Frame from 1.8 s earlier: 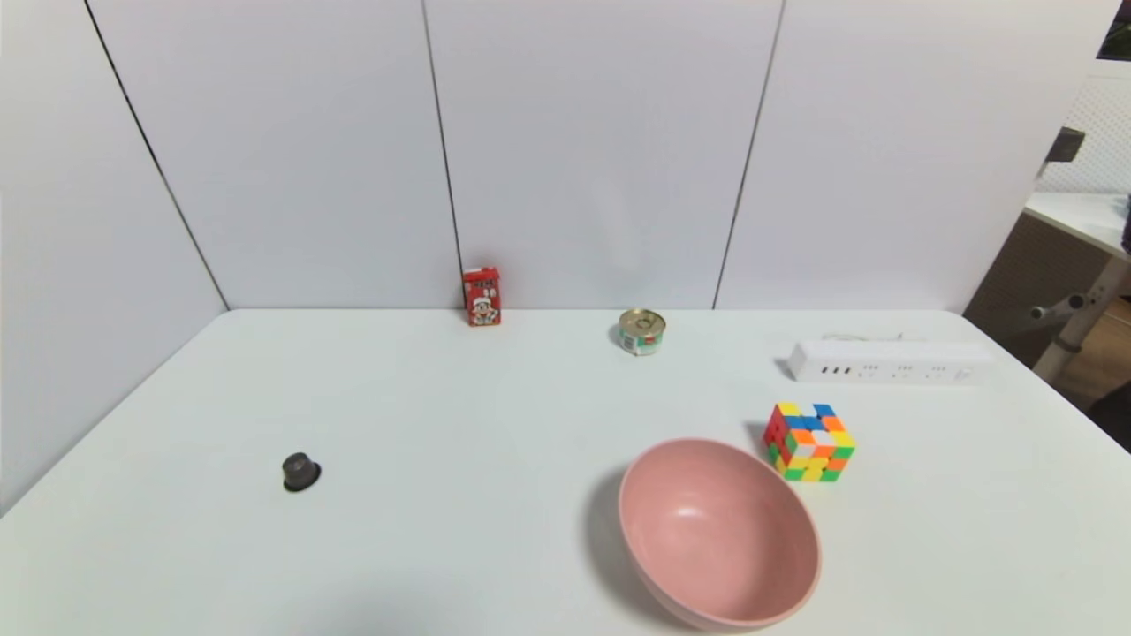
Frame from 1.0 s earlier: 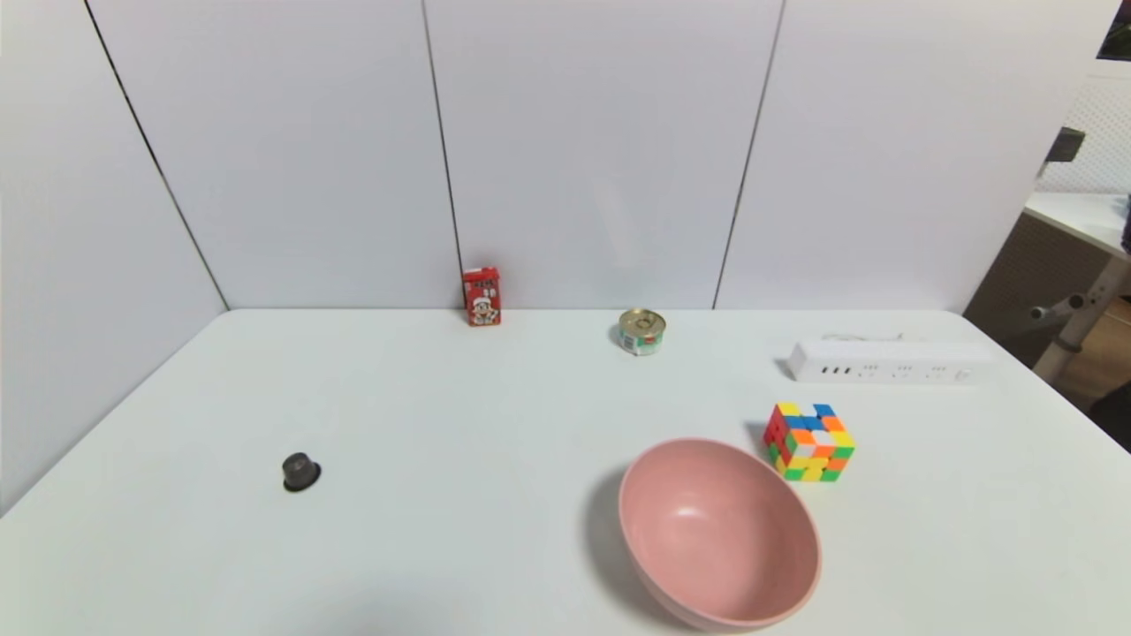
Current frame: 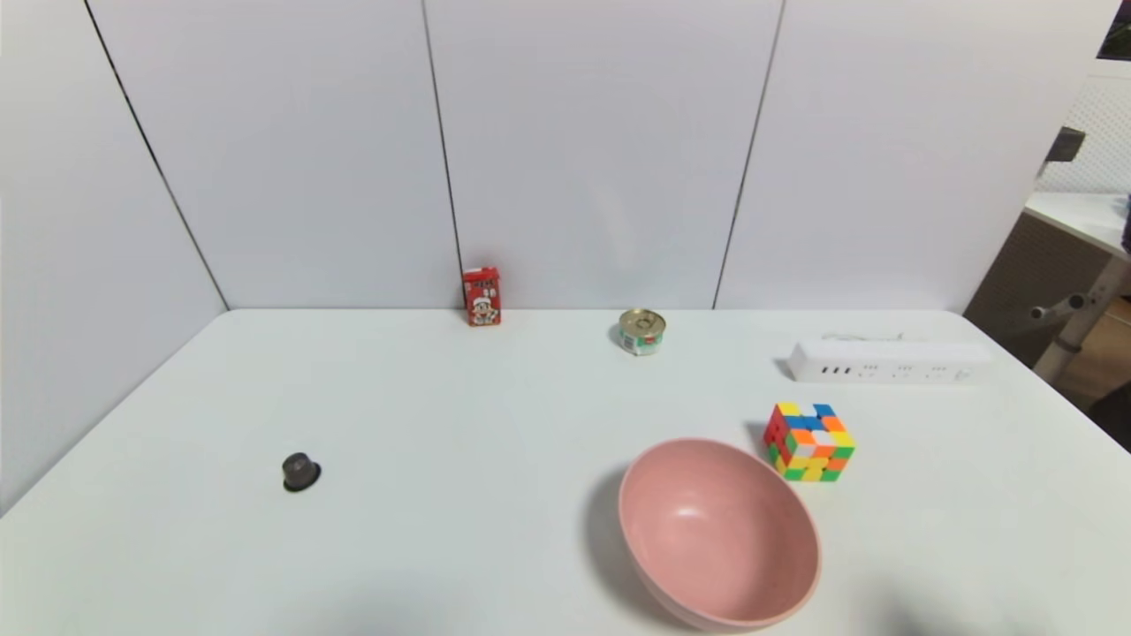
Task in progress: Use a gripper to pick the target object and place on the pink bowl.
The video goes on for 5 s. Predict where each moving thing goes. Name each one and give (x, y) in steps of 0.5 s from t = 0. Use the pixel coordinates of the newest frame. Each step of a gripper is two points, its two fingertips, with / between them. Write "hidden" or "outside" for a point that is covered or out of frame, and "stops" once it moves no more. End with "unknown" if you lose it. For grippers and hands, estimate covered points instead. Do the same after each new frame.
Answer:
robot's right gripper: outside outside (1003, 313)/(1108, 302) (917, 273)/(949, 238) (885, 336)/(891, 283) (878, 363)/(875, 304) (877, 371)/(878, 314) (864, 380)/(872, 331) (853, 367)/(866, 319) (849, 374)/(862, 327) (850, 381)/(861, 335)

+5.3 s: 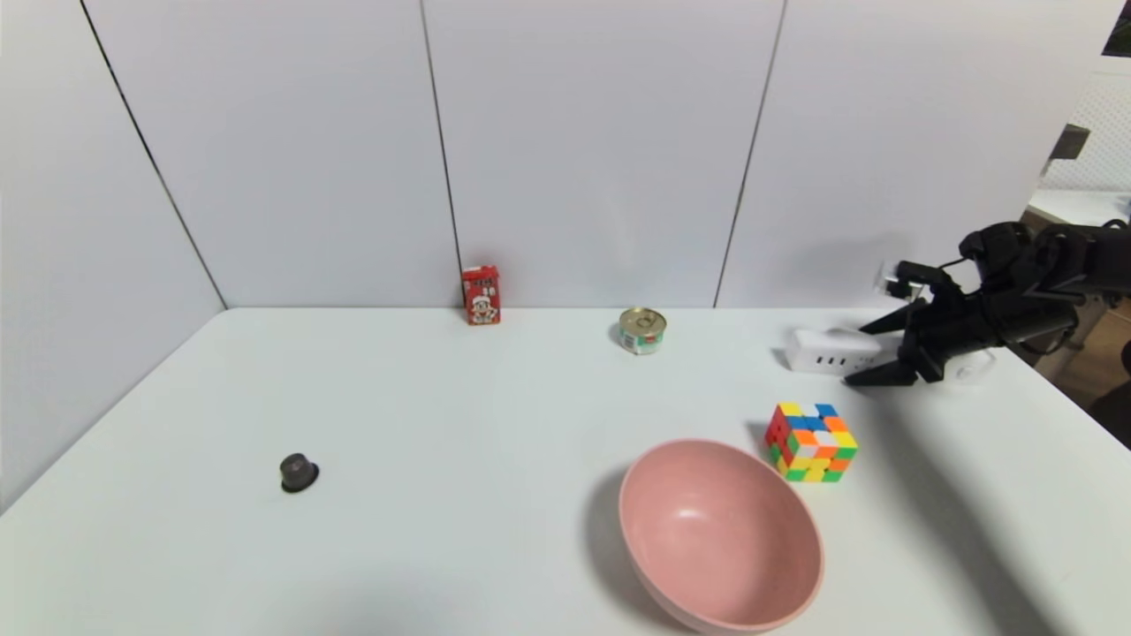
white power strip: (889, 355) (886, 357) (882, 358) (890, 342) (909, 308) (898, 291) (828, 325) (769, 396) (760, 456) (772, 493) (757, 507)
robot's right gripper: (850, 382)/(861, 336) (853, 372)/(859, 342) (854, 368)/(858, 348) (860, 347)/(864, 326) (876, 315)/(880, 292) (870, 293)/(870, 264) (792, 337)/(784, 302) (729, 430)/(713, 388) (735, 495)/(714, 446) (753, 529)/(729, 476) (738, 549)/(714, 495)

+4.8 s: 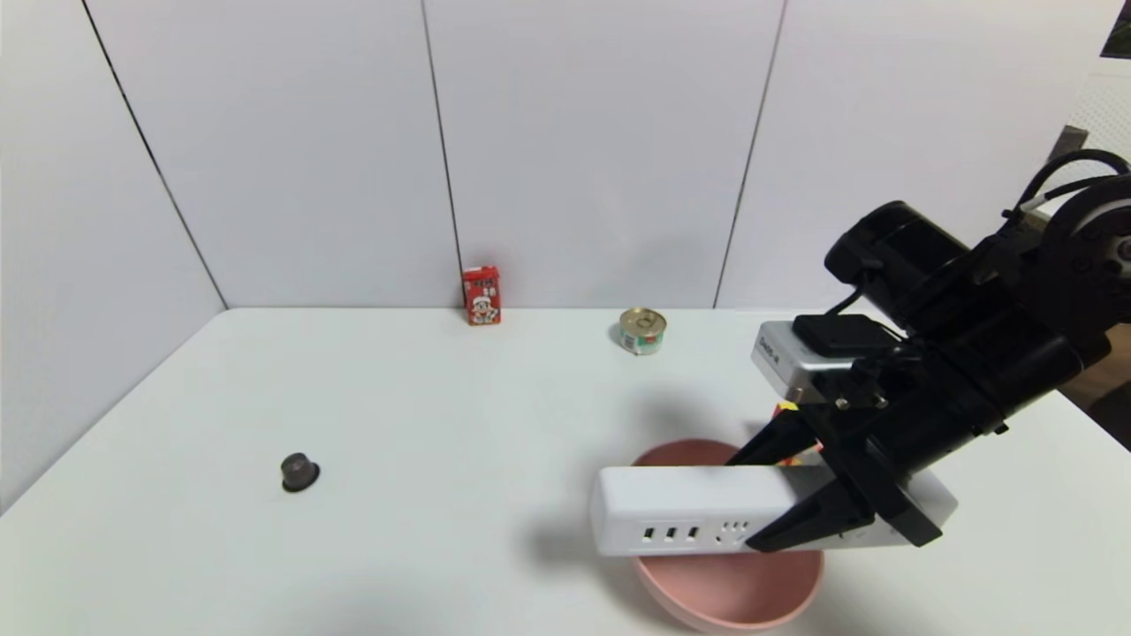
white power strip: (769, 509) (740, 505) (730, 500) (727, 496) (723, 496) (724, 510) (723, 511) (723, 509) (721, 513) (722, 520) (722, 526)
robot's right gripper: (748, 547)/(723, 492) (716, 540)/(695, 488) (706, 535)/(686, 485) (703, 529)/(683, 480) (701, 528)/(681, 478) (711, 555)/(675, 462) (721, 539)/(679, 430) (723, 523)/(682, 410) (722, 517)/(682, 404) (732, 524)/(689, 410) (741, 482)/(704, 374)

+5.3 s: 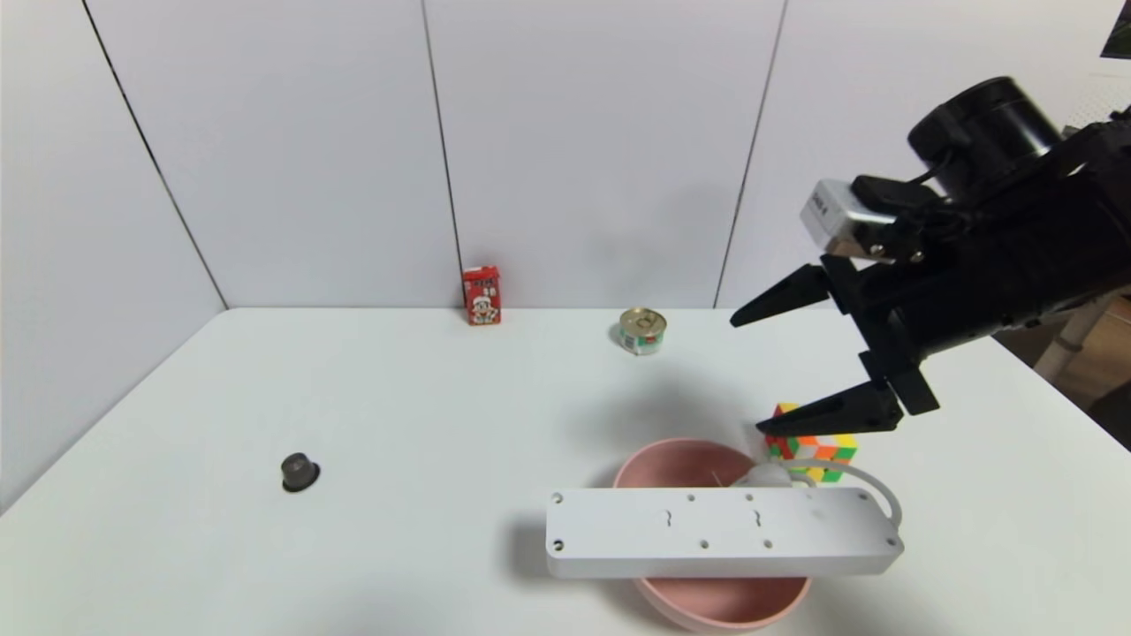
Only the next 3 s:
robot's right gripper: (759, 431)/(732, 328) (930, 360)/(926, 277) outside outside outside outside outside

